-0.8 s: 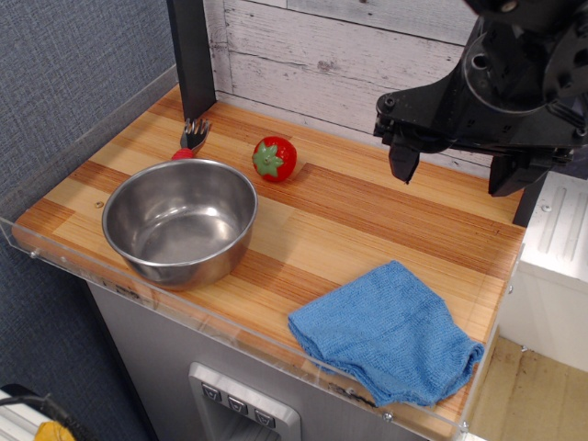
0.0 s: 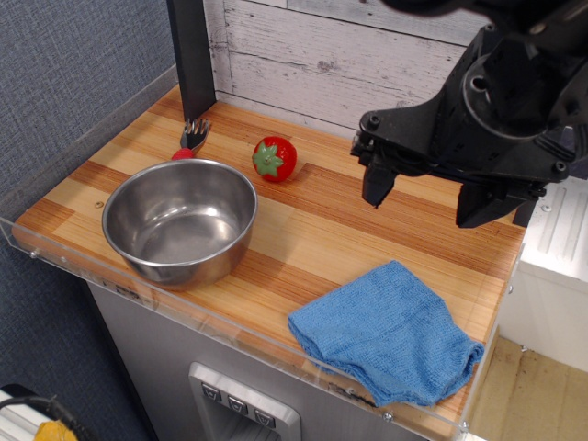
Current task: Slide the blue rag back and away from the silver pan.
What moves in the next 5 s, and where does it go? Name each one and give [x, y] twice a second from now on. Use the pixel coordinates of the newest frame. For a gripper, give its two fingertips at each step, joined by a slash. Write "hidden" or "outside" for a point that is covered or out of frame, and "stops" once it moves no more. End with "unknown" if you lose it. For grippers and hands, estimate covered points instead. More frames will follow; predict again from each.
blue rag: [387, 333] [387, 333] [387, 333] [387, 333] [387, 333] [392, 330] [402, 324] [408, 318] [417, 305] [418, 274] [414, 233]
black robot gripper: [375, 207]/[461, 227] [356, 234]/[440, 262] [341, 287]/[424, 305] [326, 341]/[410, 348] [322, 362]/[401, 373] [333, 360]/[406, 377] [350, 353]/[419, 368] [357, 350]/[428, 362] [368, 334]/[440, 343] [368, 299]/[437, 305] [364, 255]/[429, 260]

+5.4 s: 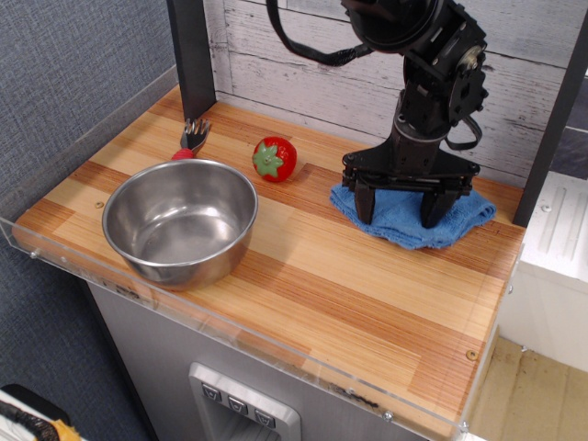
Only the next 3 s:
blue rag: [413, 204] [413, 203] [410, 205] [411, 206] [437, 202] [446, 212] [444, 219]
black robot gripper: [366, 224]/[427, 228] [366, 224]/[427, 227] [363, 218]/[426, 221] [361, 201]/[429, 205] [386, 166]/[458, 170] [416, 142]/[493, 145] [438, 134]/[517, 136]

